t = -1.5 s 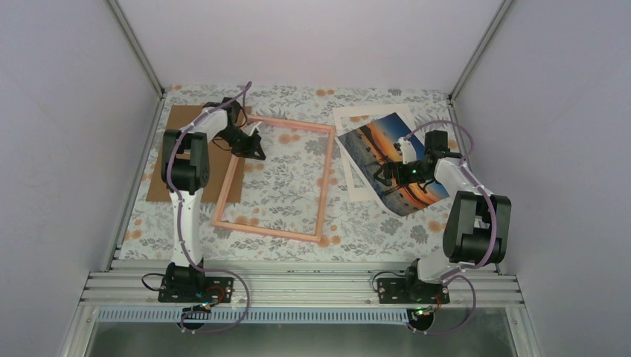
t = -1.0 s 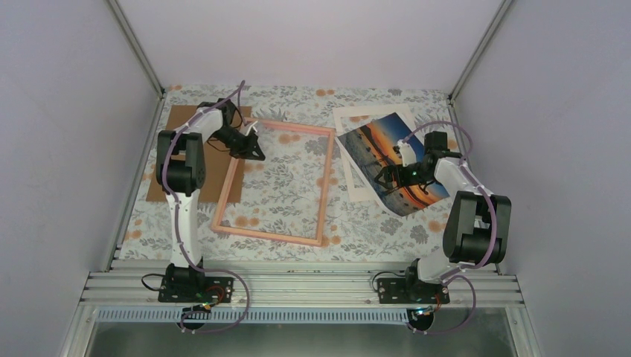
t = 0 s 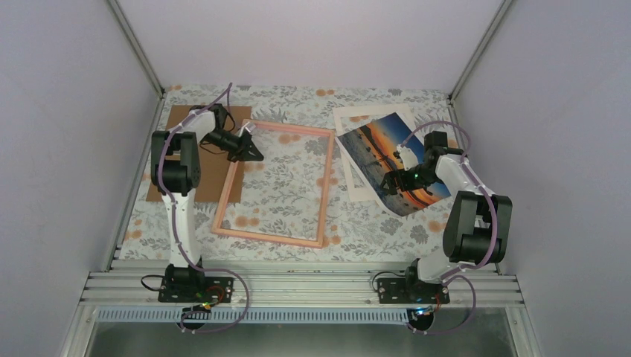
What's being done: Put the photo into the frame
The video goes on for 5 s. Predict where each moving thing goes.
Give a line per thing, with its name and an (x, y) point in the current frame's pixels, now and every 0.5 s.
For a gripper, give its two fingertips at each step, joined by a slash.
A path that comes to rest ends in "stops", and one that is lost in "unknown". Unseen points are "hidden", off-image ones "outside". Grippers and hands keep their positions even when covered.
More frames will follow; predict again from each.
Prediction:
robot's left gripper: (263, 159)/(263, 158) (261, 160)/(261, 160) (260, 158)/(260, 157) (259, 162)/(259, 162) (259, 160)/(259, 160) (256, 163)/(256, 163) (251, 163)/(251, 163) stops

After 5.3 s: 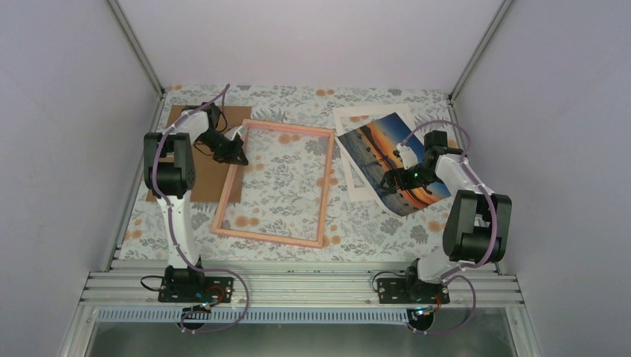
robot's right gripper: (381, 186)/(403, 181) (381, 186)/(403, 181) (378, 184)/(399, 180) (327, 190)/(331, 183) (302, 217)/(302, 216) (304, 226)/(305, 225) (308, 225)/(308, 225) (308, 225)/(308, 224) (308, 225)/(308, 224) (308, 225)/(308, 224) (316, 211)/(317, 210)

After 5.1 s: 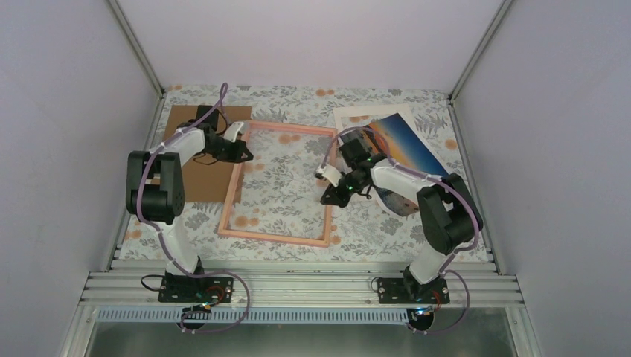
robot's left gripper: (252, 157)/(253, 157) (254, 156)/(255, 156) (254, 159)/(254, 159) (252, 166)/(253, 166) (243, 163)/(259, 165) (235, 149)/(260, 158) (213, 154)/(238, 163) (219, 175)/(231, 181) (218, 173)/(233, 179) (213, 114)/(239, 130) (276, 92)/(295, 120)
robot's right gripper: (322, 202)/(323, 200) (334, 193)/(335, 192) (335, 192)/(336, 191) (335, 193)/(336, 192) (334, 193)/(336, 191) (334, 191)/(336, 189) (329, 191)/(332, 187) (330, 198)/(334, 194) (332, 197)/(336, 194) (344, 168)/(357, 157) (380, 166)/(398, 158)

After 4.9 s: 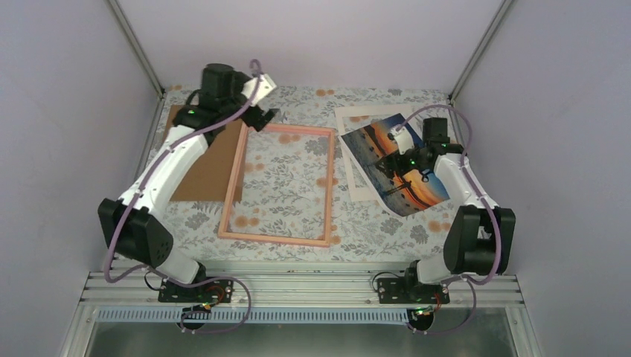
robot's left gripper: (258, 85)/(279, 112) (331, 170)/(328, 201) (354, 186)/(343, 209) (357, 186)/(345, 206) (363, 186)/(350, 204) (368, 174)/(362, 198) (368, 163)/(377, 182) (350, 166)/(364, 183) (348, 174)/(351, 199) (394, 203)/(386, 227) (391, 187)/(391, 188)
robot's right gripper: (376, 165)/(394, 156) (386, 169)/(399, 167) (363, 166)/(369, 165) (371, 180)/(375, 179) (372, 190)/(374, 189) (370, 185)/(374, 184) (376, 164)/(380, 164) (391, 166)/(398, 166) (421, 163)/(436, 165) (432, 163)/(447, 166) (437, 162)/(451, 164)

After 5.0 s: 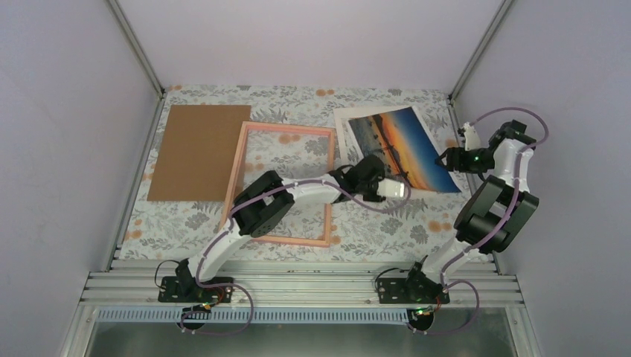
sunset photo: (397, 153) (389, 139) (385, 133) (385, 133) (385, 132) (383, 127) (383, 126) (383, 127) (394, 127) (405, 126) (415, 125)
white mat border: (382, 152) (382, 150) (382, 149) (382, 148) (381, 146) (380, 139) (380, 138) (378, 138) (371, 142) (365, 145) (359, 148)
robot's left gripper: (391, 186)/(391, 186) (376, 156)/(377, 172) (362, 172)/(367, 190) (349, 193)/(363, 201) (351, 190)/(367, 195) (356, 187)/(372, 193) (353, 181)/(366, 196) (349, 177)/(350, 178) (343, 161)/(343, 162) (318, 127)/(318, 128) (297, 139)/(298, 140)
robot's right gripper: (437, 162)/(451, 163) (417, 179)/(426, 179) (419, 182)/(436, 187) (427, 178)/(445, 185) (416, 179)/(432, 185) (405, 177)/(417, 185) (403, 179)/(413, 187) (402, 181)/(412, 189) (418, 172)/(434, 177) (420, 173)/(436, 177) (406, 157)/(412, 166)

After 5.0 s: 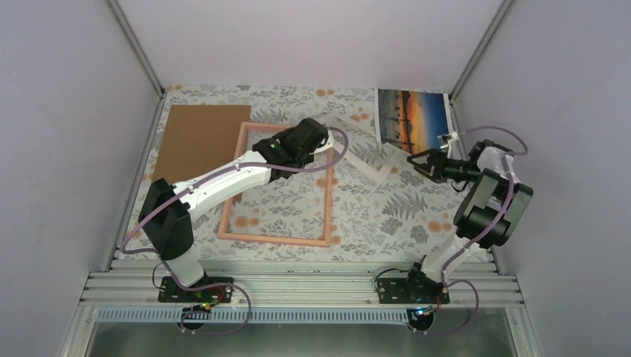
white mat border: (359, 148) (354, 150) (349, 157) (343, 167) (337, 174) (340, 175) (340, 176) (338, 175) (329, 176) (310, 179) (291, 182)
robot's left gripper: (298, 136)/(298, 137) (297, 149)/(298, 150) (295, 154)/(297, 159) (264, 139)/(282, 170) (269, 149)/(284, 157) (290, 142)/(300, 144) (302, 145)/(311, 147) (309, 147)/(314, 148) (288, 148)/(288, 148) (256, 160)/(256, 160) (241, 161)/(241, 161)
robot's right gripper: (408, 159)/(415, 168) (386, 169)/(391, 185) (378, 166)/(380, 176) (374, 179)/(374, 179) (369, 191)/(369, 191) (373, 195)/(374, 195) (374, 196)/(374, 196) (373, 196)/(374, 196) (356, 186)/(365, 194) (350, 185)/(364, 194) (351, 181)/(365, 189)

